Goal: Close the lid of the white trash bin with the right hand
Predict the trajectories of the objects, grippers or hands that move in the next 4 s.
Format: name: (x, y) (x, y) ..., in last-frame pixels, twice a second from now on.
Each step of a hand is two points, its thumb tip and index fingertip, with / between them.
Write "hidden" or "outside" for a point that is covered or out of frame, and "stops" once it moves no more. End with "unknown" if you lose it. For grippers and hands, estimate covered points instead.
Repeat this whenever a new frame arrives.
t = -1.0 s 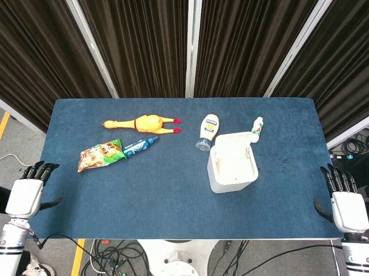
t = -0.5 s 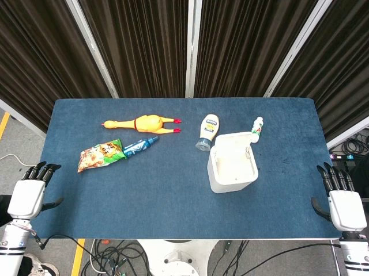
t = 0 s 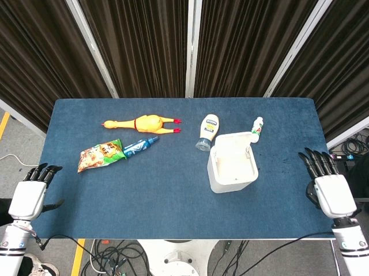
white trash bin lid: (233, 144) (233, 144) (233, 144) (233, 146) (233, 152) (233, 160) (234, 163) stops
left robot hand: (64, 200)/(62, 167) (63, 202)/(62, 170) (63, 201)/(61, 168) (61, 201)/(59, 168) (60, 201)/(57, 168) (59, 201)/(56, 168) stops
right robot hand: (307, 190)/(299, 153) (269, 156)/(250, 123) (246, 151)/(226, 124) (247, 158)/(227, 130) (251, 168)/(230, 141) (252, 182)/(230, 157) (253, 188)/(230, 163) (273, 190)/(255, 161) (304, 193)/(292, 156)

